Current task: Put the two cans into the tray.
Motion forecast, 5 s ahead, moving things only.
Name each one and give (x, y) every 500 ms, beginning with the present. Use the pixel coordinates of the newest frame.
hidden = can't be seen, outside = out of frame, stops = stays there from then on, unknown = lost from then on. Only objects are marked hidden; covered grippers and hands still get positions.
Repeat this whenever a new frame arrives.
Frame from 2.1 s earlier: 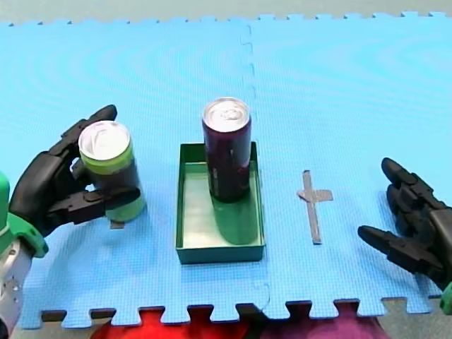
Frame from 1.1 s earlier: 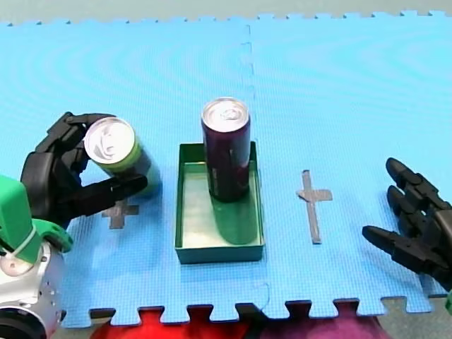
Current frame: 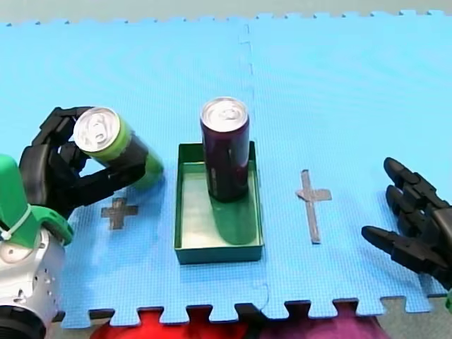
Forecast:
green can: (117, 148) (118, 150) (114, 141) (119, 131) (138, 120) (157, 115) (169, 127) (177, 139) (173, 144) (174, 148) (171, 154)
robot's left hand: (125, 144) (124, 148) (122, 141) (121, 135) (141, 126) (172, 122) (188, 137) (189, 144) (183, 145) (183, 153) (178, 161)
robot's right hand: (384, 206) (382, 205) (380, 206) (377, 206) (376, 208) (369, 215) stops

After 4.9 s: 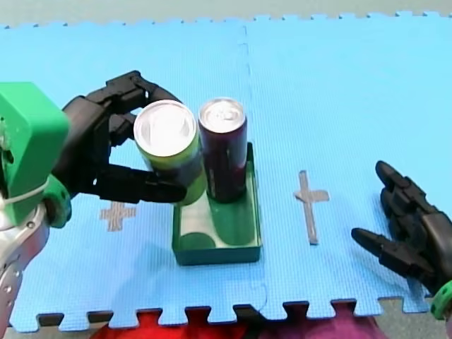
green can: (170, 151) (172, 162) (174, 173) (175, 175) (190, 168) (200, 168) (204, 170) (204, 173) (204, 177) (203, 180) (199, 185)
robot's left hand: (179, 156) (178, 166) (181, 177) (181, 174) (194, 169) (209, 171) (211, 172) (212, 175) (210, 178) (210, 180) (205, 186)
robot's right hand: (366, 215) (366, 216) (366, 217) (364, 218) (363, 219) (363, 218) (367, 217) (372, 216) stops

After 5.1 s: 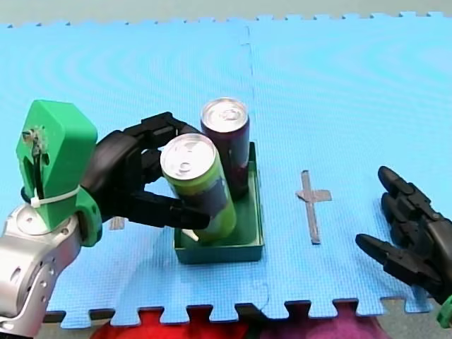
green can: (198, 186) (194, 190) (191, 190) (190, 193) (191, 196) (191, 201) stops
robot's left hand: (204, 186) (199, 189) (196, 189) (196, 193) (197, 194) (197, 200) (195, 204) stops

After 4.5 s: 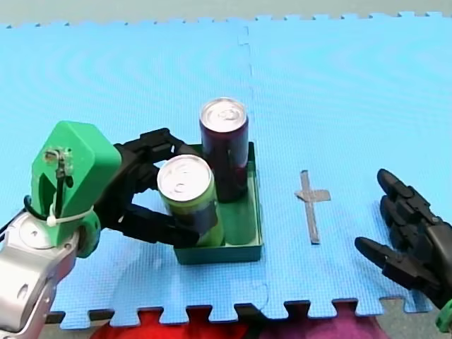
robot's left hand: (194, 204) (193, 206) (184, 182) (179, 177) (169, 178) (144, 184) (120, 177) (100, 161) (63, 150) (60, 147) (51, 158)
robot's right hand: (374, 222) (374, 223) (375, 222) (375, 221) (375, 220) (376, 220) (373, 216) (350, 199) (316, 153) (312, 137) (319, 143)

